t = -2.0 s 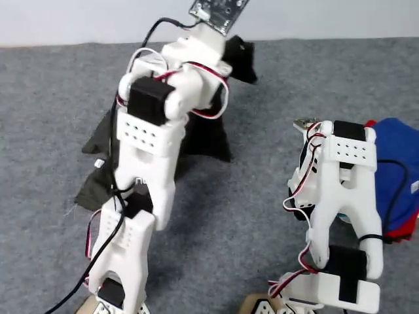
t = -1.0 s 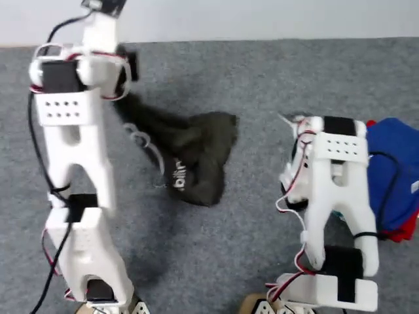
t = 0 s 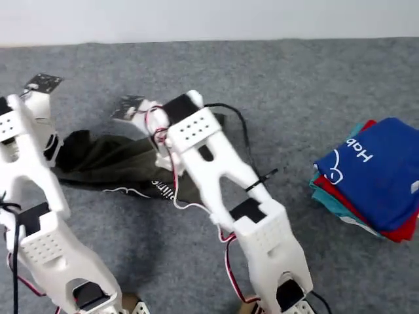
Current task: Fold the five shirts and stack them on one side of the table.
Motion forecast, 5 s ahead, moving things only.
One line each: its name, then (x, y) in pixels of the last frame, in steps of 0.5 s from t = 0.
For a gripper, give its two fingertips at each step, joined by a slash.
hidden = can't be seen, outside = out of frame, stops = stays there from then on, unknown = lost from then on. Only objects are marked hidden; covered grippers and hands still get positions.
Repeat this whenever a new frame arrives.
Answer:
dark olive green T-shirt: (151, 164) (151, 164) (148, 164) (146, 165) (144, 165) (144, 165) (147, 166) (155, 169) (162, 174) stops
left gripper: (62, 161)/(52, 169) (58, 161)/(44, 171) (54, 161)/(39, 170) (50, 162)/(34, 168) (48, 162)/(31, 167) (48, 162)/(31, 167) (51, 167)/(34, 172) (65, 168)/(49, 174) (82, 162)/(67, 169) (87, 169)/(71, 173) (84, 172)/(70, 175)
right gripper: (170, 182)/(182, 169) (161, 194)/(173, 178) (164, 189)/(174, 176) (167, 185)/(175, 175) (169, 181)/(175, 174) (168, 179)/(172, 174) (179, 176)/(183, 173) (199, 195)/(203, 191) (221, 224)/(225, 220) (230, 235)/(235, 231) (231, 235)/(236, 232)

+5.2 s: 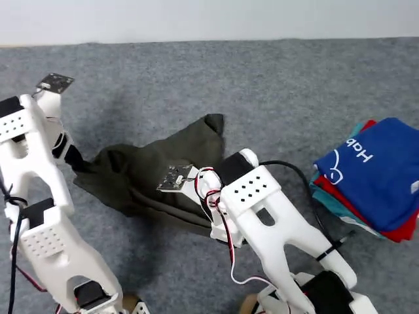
dark olive green T-shirt: (164, 177) (164, 177) (164, 178) (164, 178) (164, 177) (162, 175) (163, 175) (164, 175) (165, 175) (162, 173) (153, 157)
left gripper: (83, 170)/(69, 175) (85, 171)/(69, 177) (85, 171)/(71, 178) (83, 175)/(74, 180) (84, 172)/(79, 174) (82, 162)/(76, 166) (87, 166)/(79, 172) (89, 167)/(82, 172) (91, 169)/(86, 172) (87, 161)/(83, 163) (71, 118)/(66, 122)
right gripper: (231, 235)/(236, 232) (232, 236)/(236, 232) (233, 236)/(238, 232) (234, 235)/(239, 232) (233, 232)/(238, 228) (231, 225)/(236, 221) (230, 222)/(234, 218) (230, 222)/(234, 218) (230, 222)/(234, 218) (229, 220)/(233, 216) (229, 192)/(234, 188)

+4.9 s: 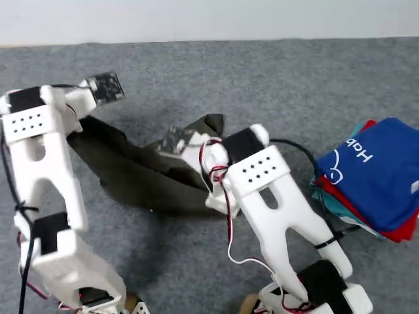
dark olive green T-shirt: (156, 167) (143, 118) (128, 90) (151, 150) (161, 163) (166, 159) (171, 155) (172, 156) (172, 158) (172, 170) (172, 181)
left gripper: (79, 133)/(74, 136) (39, 60)/(34, 65) outside outside outside outside (88, 58)/(84, 60) (94, 70)/(90, 73) (102, 86)/(97, 88) (96, 128)/(92, 131) (93, 177)/(88, 180)
right gripper: (224, 209)/(228, 205) (250, 123)/(255, 119) (273, 64)/(279, 60) (313, 100)/(324, 97) (305, 101)/(315, 99) (284, 89)/(291, 87) (262, 77)/(267, 74) (260, 83)/(265, 80) (263, 93)/(267, 91) (268, 124)/(272, 122) (271, 155)/(275, 152)

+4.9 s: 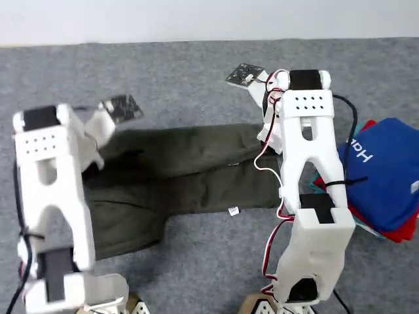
left gripper: (92, 171)/(88, 173) (96, 204)/(91, 207) (94, 198)/(86, 202) (92, 192)/(81, 197) (90, 186)/(76, 192) (95, 188)/(80, 195) (99, 191)/(84, 197) outside outside outside outside
right gripper: (271, 150)/(276, 148) (270, 173)/(275, 170) (268, 164)/(276, 160) (265, 156)/(277, 150) (263, 148)/(278, 140) (262, 149)/(276, 141) (261, 150)/(274, 143) (204, 167)/(216, 157) (139, 211)/(147, 197) (121, 224)/(128, 210) (114, 230)/(120, 216)

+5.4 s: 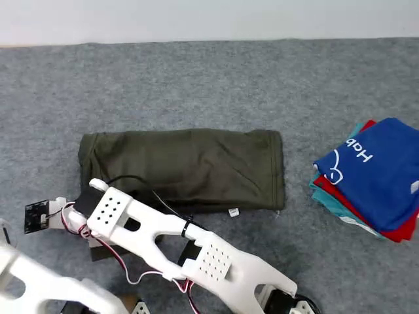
right gripper: (108, 234)/(114, 221) (112, 223)/(116, 212) (115, 211)/(119, 204) (119, 199)/(122, 194) (127, 186)/(130, 181) (134, 181)/(138, 176) (138, 189)/(144, 182) (156, 182)/(162, 174) (139, 189)/(147, 181) (114, 201)/(122, 192) (132, 192)/(139, 184)

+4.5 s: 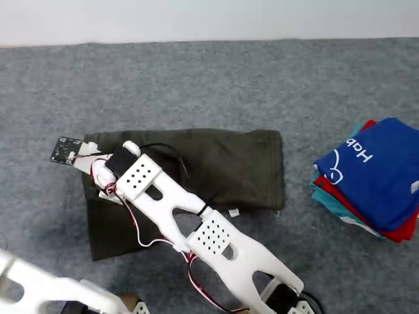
dark olive green T-shirt: (172, 182) (172, 182) (172, 182) (172, 182) (172, 182) (172, 182) (172, 183) (172, 184) (177, 179) (179, 176) (181, 174)
right gripper: (114, 201)/(122, 192) (132, 192)/(139, 184) (151, 184)/(157, 177) (142, 175)/(150, 167) (122, 226)/(128, 214) (115, 248)/(120, 234) (111, 258)/(117, 243) (109, 251)/(111, 246) (101, 232)/(105, 227) (116, 215)/(120, 209) (130, 197)/(135, 191)

